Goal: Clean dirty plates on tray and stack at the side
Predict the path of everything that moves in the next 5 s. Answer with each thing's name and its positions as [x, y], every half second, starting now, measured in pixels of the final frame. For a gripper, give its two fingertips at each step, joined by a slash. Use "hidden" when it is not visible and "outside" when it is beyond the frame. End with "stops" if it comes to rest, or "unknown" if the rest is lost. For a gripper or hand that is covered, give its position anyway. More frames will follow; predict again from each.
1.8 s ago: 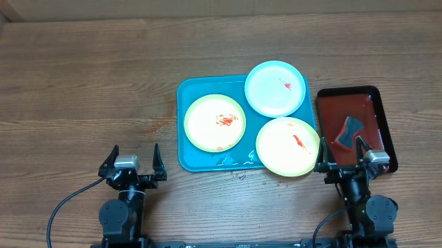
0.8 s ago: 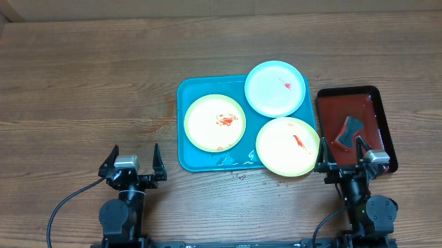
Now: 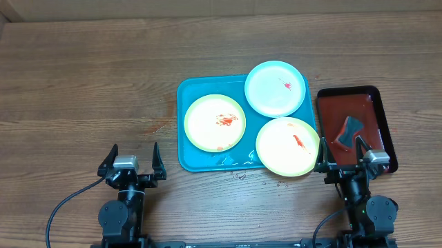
robot's left gripper: [117, 146]/[155, 144] [117, 146]/[154, 144] [112, 128]/[152, 129] [121, 97]/[160, 99] [168, 103]/[201, 107] [173, 118]/[188, 115] [180, 121]/[187, 120] [181, 122]/[187, 121] [186, 128]/[190, 127] [189, 125]/[189, 125] [189, 122]/[190, 122]
robot's right gripper: [322, 138]/[355, 138] [323, 137]/[357, 136] [332, 122]/[369, 120] [328, 92]/[365, 95] [334, 77]/[361, 92] [334, 84]/[359, 98] [336, 85]/[362, 98] [337, 87]/[362, 101] [337, 88]/[363, 102] [344, 94]/[364, 107] [355, 108]/[372, 121]

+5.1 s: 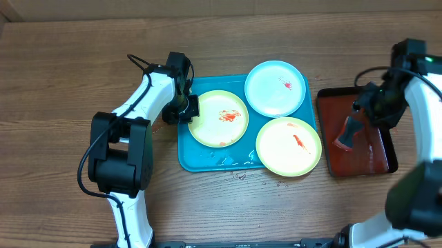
red sponge with dark scouring pad: [349, 133] [349, 134] [349, 134] [356, 113] [322, 104] [278, 100] [235, 95] [236, 107] [238, 117] stops
robot's right gripper: [352, 113]/[368, 125] [343, 134]/[353, 141] [347, 138]/[347, 139] [356, 112]/[356, 112] [353, 110]/[354, 110] [315, 100]/[315, 100] [236, 100]/[236, 100] [237, 115]/[237, 115] [235, 117]/[235, 118] [223, 124]/[223, 124] [239, 115]/[239, 115]

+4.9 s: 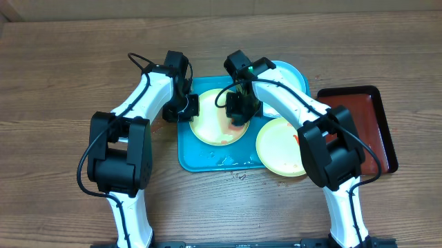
red sponge with dark scouring pad: [238, 115] [223, 122] [215, 125] [236, 112] [227, 121] [223, 124] [233, 104] [233, 110] [233, 115] [214, 110] [227, 125]
robot's right gripper: [238, 119]/[238, 119] [221, 112]/[221, 112] [216, 137]/[216, 137] [238, 112]/[238, 112] [215, 107]/[215, 107] [231, 128]/[231, 128] [228, 97]/[228, 97] [213, 123]/[213, 123] [233, 115]/[233, 115] [212, 116]/[212, 116] [232, 128]/[232, 128]

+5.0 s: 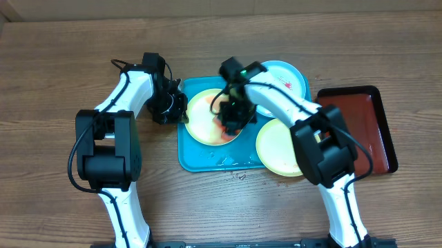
yellow plate: [214, 117] [214, 112] [214, 116] [213, 120] [213, 119] [217, 117] [218, 110] [210, 97] [192, 95] [190, 89] [190, 80]
red sponge with dark scouring pad: [227, 125] [230, 101] [231, 111] [233, 121] [217, 123] [223, 118] [234, 102] [255, 72] [286, 64] [300, 64] [312, 63]
robot's left gripper: [187, 121]/[187, 121] [187, 121]/[187, 121] [187, 121]/[187, 121] [186, 119]/[186, 119] [186, 119]/[186, 119] [190, 120]/[194, 119] [192, 117]/[192, 117] [179, 95]/[179, 95] [157, 91]/[157, 91] [157, 87]/[157, 87] [163, 80]/[163, 80]
robot's right gripper: [232, 128]/[232, 128] [227, 103]/[227, 103] [221, 112]/[221, 112] [230, 126]/[230, 126] [210, 125]/[210, 125] [227, 118]/[227, 118] [226, 118]/[226, 118] [264, 68]/[264, 68] [285, 69]/[285, 69] [306, 66]/[306, 66] [314, 67]/[314, 67]

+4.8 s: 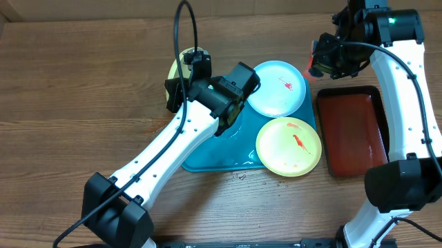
yellow plate: [192, 77] [187, 85] [182, 93] [167, 103] [145, 114] [133, 121] stops
light blue plate: [275, 89] [275, 89] [275, 89] [275, 89] [275, 89] [275, 89] [275, 89] [275, 89] [276, 89] [279, 91] [262, 92]
robot's left gripper: [165, 84]/[165, 84] [174, 77]/[174, 77] [170, 94]/[170, 94] [107, 110]/[107, 110] [110, 139]/[110, 139] [108, 140]/[121, 131] [157, 85]/[179, 79] [231, 88]/[245, 85] [240, 100]/[253, 97] [245, 100]/[253, 98] [244, 92]/[244, 92]

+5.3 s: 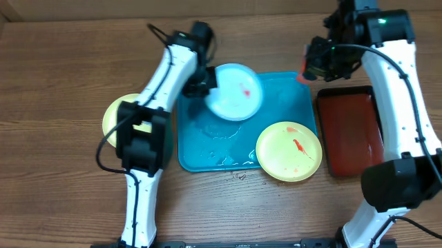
light blue plate: [233, 92] [228, 107] [229, 109] [229, 110] [231, 110] [231, 107] [229, 110] [229, 110] [229, 107] [229, 109] [230, 111]
red sponge with dark scouring pad: [306, 66] [248, 97] [237, 106] [227, 116] [230, 119] [242, 103] [221, 118] [242, 109] [231, 96] [213, 105] [244, 109]
robot's left gripper: [206, 96]/[206, 96] [200, 109]/[200, 109] stops
robot's right gripper: [307, 70]/[307, 70] [249, 96]/[249, 96] [244, 111]/[244, 111] [228, 109]/[228, 109] [241, 122]/[241, 122] [244, 97]/[244, 97] [219, 127]/[219, 127] [247, 107]/[247, 107] [225, 99]/[225, 99] [213, 107]/[213, 107] [254, 109]/[254, 109]

